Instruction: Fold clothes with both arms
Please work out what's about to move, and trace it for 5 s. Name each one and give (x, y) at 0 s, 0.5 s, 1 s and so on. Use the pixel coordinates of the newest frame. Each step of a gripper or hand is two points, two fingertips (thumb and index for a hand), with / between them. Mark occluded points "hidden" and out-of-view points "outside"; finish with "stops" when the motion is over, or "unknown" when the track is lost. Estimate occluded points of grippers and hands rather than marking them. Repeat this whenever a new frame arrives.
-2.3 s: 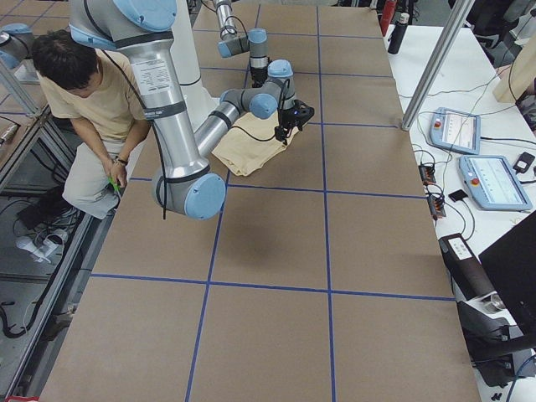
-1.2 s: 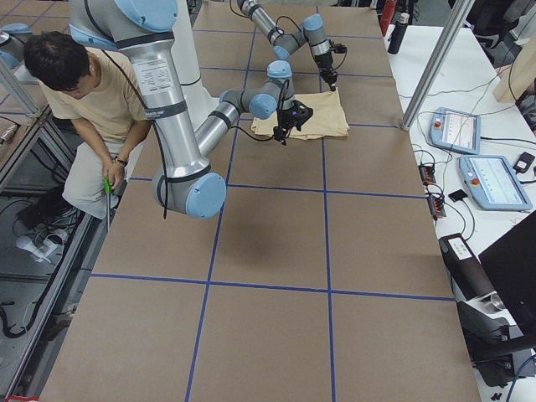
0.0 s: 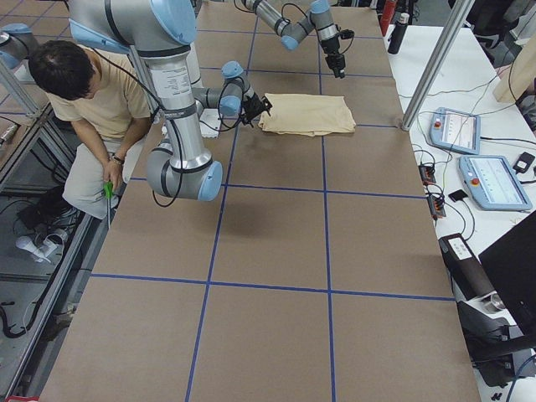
hand on the right: (112, 183)/(115, 191) (112, 183)/(114, 190) (111, 183)/(114, 190) (109, 183)/(116, 189) (108, 184)/(116, 190) (108, 184)/(116, 190) (111, 182)/(118, 188) (115, 180)/(119, 186) (116, 179)/(120, 185) (113, 177)/(118, 183) (106, 173)/(114, 182)
robot's left gripper: (338, 78)/(343, 78) (338, 77)/(343, 77) (337, 76)/(341, 76) (336, 76)/(341, 76) (335, 75)/(340, 75) (335, 74)/(340, 74) (335, 74)/(339, 74) (333, 72)/(337, 72) (326, 69)/(331, 69) (315, 71)/(320, 70) (314, 71)/(319, 70)
robot's right gripper: (269, 117)/(254, 127) (271, 117)/(256, 126) (272, 118)/(258, 127) (272, 119)/(258, 127) (272, 120)/(259, 128) (272, 121)/(261, 127) (272, 122)/(266, 125) (270, 120)/(270, 120) (268, 119)/(268, 120) (263, 120)/(263, 120) (268, 118)/(261, 122)

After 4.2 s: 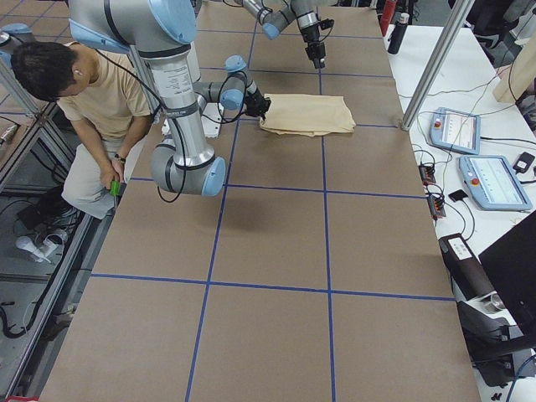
green-handled reacher tool: (115, 201) (108, 212) (101, 224) (90, 245) (86, 252) (86, 254) (89, 249) (95, 238) (101, 228) (103, 223) (106, 217)
hand on the left: (111, 183)/(110, 189) (107, 183)/(105, 190) (104, 184)/(101, 191) (101, 185)/(98, 192) (102, 185)/(98, 192) (103, 185)/(99, 192) stops
hand on the right: (116, 179)/(121, 184) (109, 175)/(116, 182) (103, 171)/(112, 181) (103, 170)/(111, 180) (106, 173)/(112, 181) (110, 177)/(113, 184) (113, 178)/(115, 185) (114, 178)/(116, 185) stops
robot's left gripper: (318, 69)/(323, 69) (314, 71)/(319, 70) (314, 71)/(319, 70) (313, 71)/(318, 70) (312, 71)/(317, 70) (310, 71)/(316, 69) (295, 74)/(301, 73) (271, 86)/(278, 86) (257, 94)/(263, 95) stops

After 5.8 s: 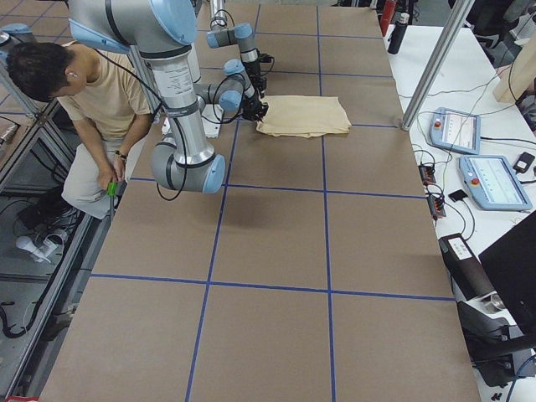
pale yellow shirt: (301, 116) (295, 115) (288, 114) (287, 113) (292, 114) (297, 115) (301, 116) (304, 116) (308, 116) stops
robot's left gripper: (258, 98)/(263, 99) (260, 99)/(261, 99) (258, 88)/(258, 88) (255, 70)/(255, 70) (283, 66)/(284, 66) (308, 78)/(308, 78) (320, 86)/(321, 86) (325, 89)/(325, 89) (327, 84)/(334, 84) (328, 78)/(333, 79) (321, 55)/(322, 59)
robot's right gripper: (262, 124)/(262, 124) (262, 124)/(262, 124) (256, 119)/(256, 120) (252, 109)/(251, 109) (277, 104)/(276, 104) (312, 114)/(311, 114) (326, 123)/(325, 124) (340, 119)/(330, 125) (361, 119)/(346, 130) (367, 139)/(355, 152) (372, 173)/(367, 191)

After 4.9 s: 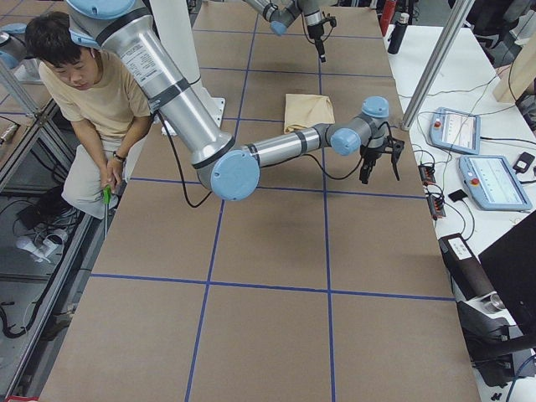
hand on the left: (106, 186)/(103, 192) (107, 186)/(105, 193) outside outside outside outside outside outside outside (109, 173)/(107, 179) (107, 172)/(106, 179)
robot's left gripper: (322, 58)/(323, 62) (315, 29)/(309, 35) (306, 6)/(298, 13) outside/(295, 5) outside/(295, 6) (302, 1)/(295, 8) (300, 2)/(294, 8) outside stops
robot's right gripper: (372, 168)/(365, 185) (366, 210)/(366, 234) (336, 253)/(341, 281) (320, 269)/(328, 298) (313, 272)/(321, 301) (308, 270)/(315, 299) (311, 262)/(314, 292) (316, 251)/(318, 281) (316, 246)/(318, 276) (310, 244)/(311, 274) (306, 244)/(308, 273)

